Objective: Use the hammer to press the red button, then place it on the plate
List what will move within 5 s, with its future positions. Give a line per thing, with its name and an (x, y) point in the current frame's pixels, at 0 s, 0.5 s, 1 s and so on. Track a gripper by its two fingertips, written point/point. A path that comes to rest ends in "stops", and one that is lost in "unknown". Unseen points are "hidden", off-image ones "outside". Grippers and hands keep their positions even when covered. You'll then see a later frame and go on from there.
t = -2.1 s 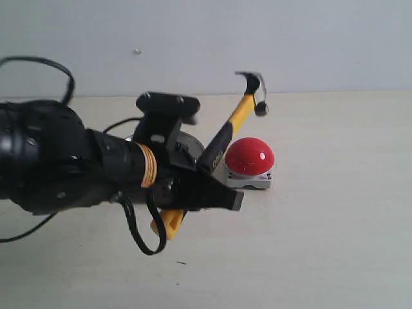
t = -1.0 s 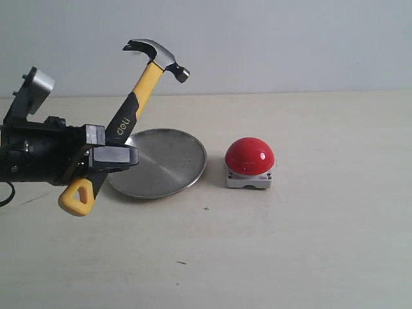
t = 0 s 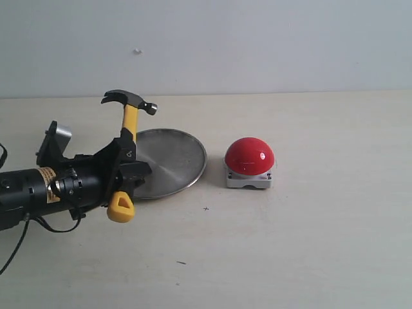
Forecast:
yellow and black claw hammer: (127, 154) (134, 153) (140, 152) (141, 152) (138, 154) (139, 156) (148, 158) stops
robot's left gripper: (143, 176)/(151, 166) (151, 170)/(158, 160) (164, 171)/(172, 163) (154, 176)/(162, 167) (153, 179)/(161, 169) (153, 175)/(161, 166) (162, 177)/(169, 168) (162, 178)/(170, 169) (166, 181)/(177, 168) (157, 187)/(168, 174) (159, 190)/(170, 177)

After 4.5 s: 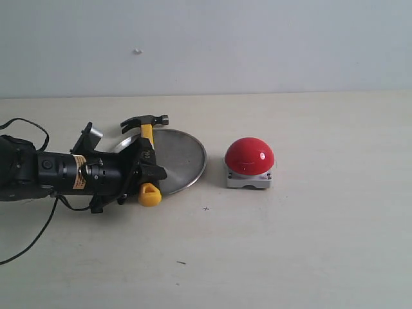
robot's left gripper: (157, 187)/(168, 174) (159, 190)/(170, 177) (152, 191)/(163, 178) (155, 191)/(166, 178) (140, 188)/(159, 164) (144, 144)/(144, 144) (100, 122)/(101, 122) (15, 115)/(15, 115) outside outside outside

